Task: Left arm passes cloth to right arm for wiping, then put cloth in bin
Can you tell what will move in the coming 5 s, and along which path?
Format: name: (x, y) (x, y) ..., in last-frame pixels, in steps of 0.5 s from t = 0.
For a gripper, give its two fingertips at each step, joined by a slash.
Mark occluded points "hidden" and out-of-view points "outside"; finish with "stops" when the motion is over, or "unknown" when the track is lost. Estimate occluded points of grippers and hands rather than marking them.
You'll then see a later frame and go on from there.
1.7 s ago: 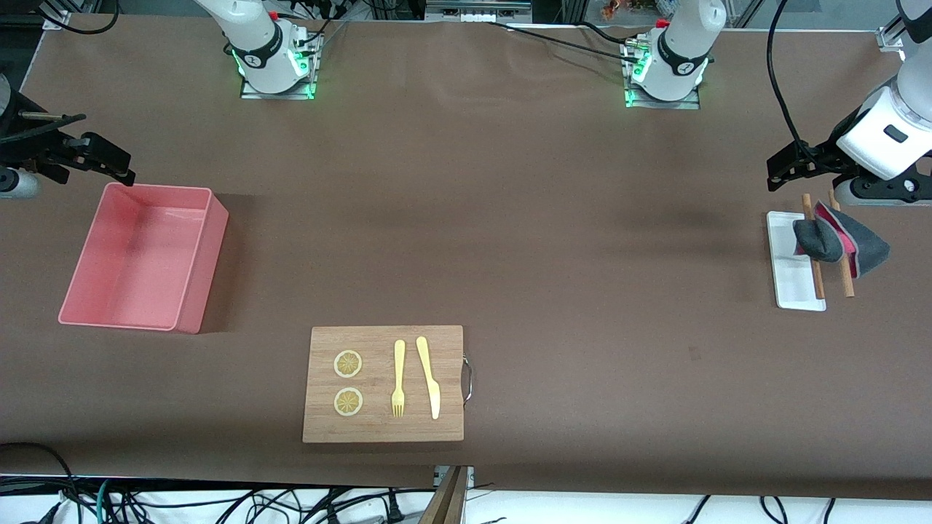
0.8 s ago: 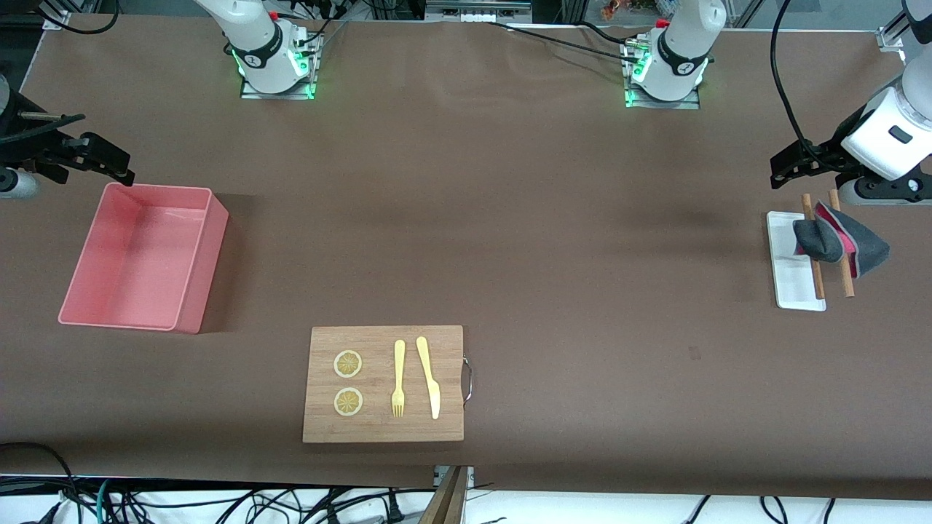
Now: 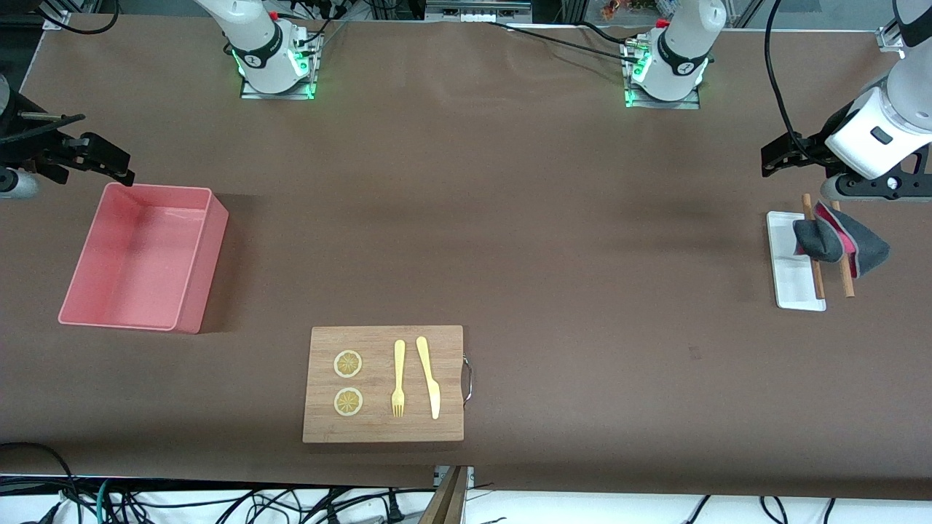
robot's left gripper: (766, 171)/(825, 171) (768, 169)/(826, 168) (775, 174)/(832, 171) (773, 173)/(830, 171) (767, 171)/(822, 171) (776, 172)/(834, 172) (775, 176)/(832, 171) (776, 177)/(834, 171) (814, 202)/(871, 199) (819, 243)/(863, 243) (810, 249)/(853, 253)
robot's right gripper: (68, 179)/(129, 181) (68, 179)/(129, 181) (68, 179)/(129, 181) (68, 179)/(129, 181) (68, 179)/(129, 181) (68, 179)/(128, 181) (68, 179)/(128, 181) (68, 179)/(128, 181) (74, 184)/(133, 186) (80, 188)/(138, 190) (88, 195)/(145, 197)

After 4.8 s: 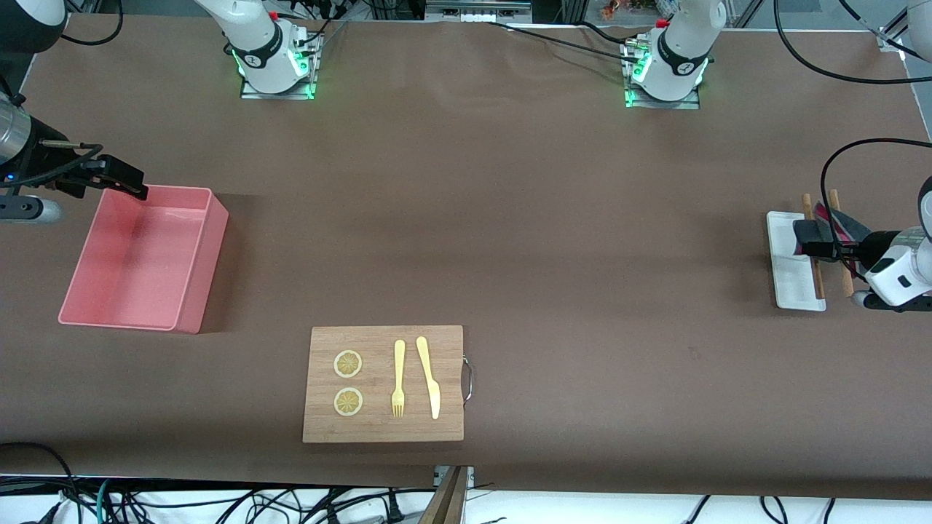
pink and grey cloth: (837, 239) (836, 238) (834, 237) (829, 236) (750, 247) (608, 250) (471, 256) (444, 265) stops
robot's left gripper: (806, 248)/(848, 250) (817, 246)/(858, 251) (823, 247)/(839, 250) (834, 246)/(836, 246) (782, 249)/(784, 249) (636, 255)/(637, 255) (491, 258)/(493, 257) (459, 266)/(460, 265) stops
robot's right gripper: (85, 193)/(143, 195) (94, 200)/(150, 202) (106, 203)/(161, 206) (162, 214)/(213, 222) (215, 235)/(261, 246) (276, 241)/(315, 261) (345, 244)/(376, 273) (362, 242)/(386, 277) (365, 265)/(383, 301) (386, 275)/(402, 310) (416, 272)/(432, 303)

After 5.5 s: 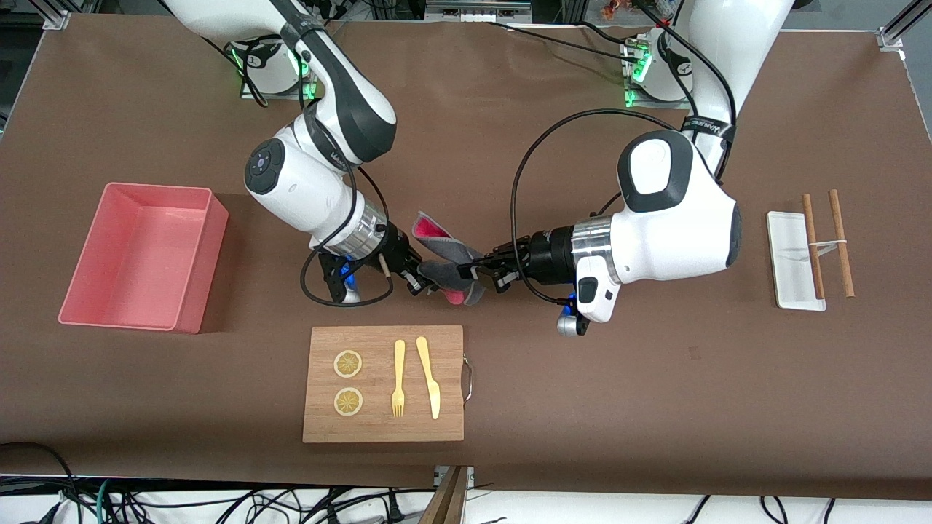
pink and grey cloth: (446, 263) (447, 265) (449, 292) (467, 270) (466, 256) (456, 252) (404, 247) (343, 245) (327, 247) (351, 249) (392, 247)
robot's left gripper: (460, 270)/(463, 267) (461, 271)/(464, 267) (477, 293)/(492, 272) (555, 309)/(576, 280) (623, 253)/(646, 225) (697, 212)/(724, 186) (742, 190)/(789, 172) (751, 205)/(810, 192) (795, 188)/(854, 182) (797, 173)/(854, 168) (791, 172)/(848, 167)
robot's right gripper: (435, 283)/(438, 288) (438, 285)/(439, 285) (439, 283)/(439, 284) (457, 248)/(457, 249) (450, 211)/(451, 212) (422, 213)/(422, 213) (359, 231)/(359, 231) (283, 242)/(284, 242) (263, 245)/(264, 245) (352, 243)/(352, 243) (424, 234)/(424, 234)

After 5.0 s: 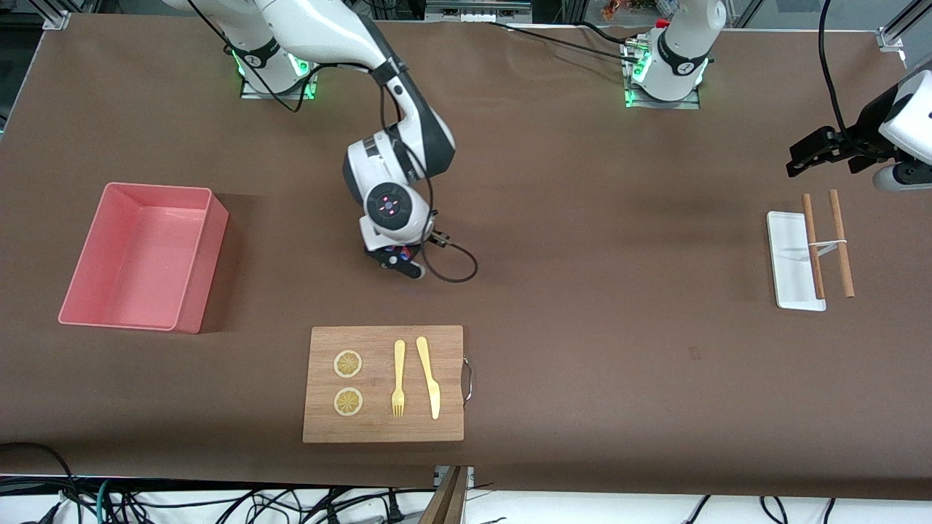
pink and grey cloth: (393, 247) (407, 245) (436, 247) (422, 245) (341, 269) (273, 252) (173, 221) (106, 203) (117, 226) (141, 247) (154, 255)
robot's left gripper: (791, 171)/(848, 167) (811, 175)/(870, 170) (800, 198)/(859, 195) (799, 184)/(858, 181) (779, 175)/(839, 173) (761, 169)/(821, 165) (751, 167)/(811, 164) (755, 167)/(814, 161) (754, 167)/(814, 161) (746, 165)/(805, 158) (720, 158)/(778, 149)
robot's right gripper: (426, 233)/(426, 234) (467, 231)/(468, 231) (480, 240)/(480, 241) (397, 258)/(398, 259) (290, 263)/(291, 263) (230, 241)/(231, 241) (123, 187)/(124, 187) (26, 169)/(27, 169) (47, 195)/(48, 195) (89, 226)/(90, 225) (120, 253)/(120, 253)

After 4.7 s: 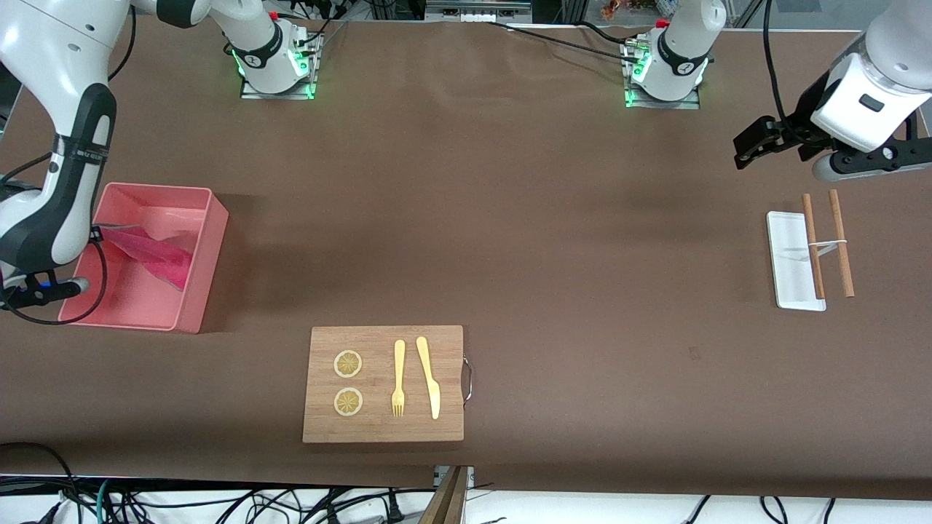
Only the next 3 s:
pink and grey cloth: (149, 253) (156, 256) (164, 260) stops
robot's left gripper: (739, 163)/(798, 155) (721, 159)/(779, 149) (727, 161)/(785, 151) (756, 173)/(814, 159) stops
robot's right gripper: (95, 234)/(96, 234) (131, 261)/(132, 261) (134, 276)/(154, 272) (118, 240)/(167, 239) (126, 177)/(182, 178) (78, 158)/(135, 163) (66, 143)/(125, 149)

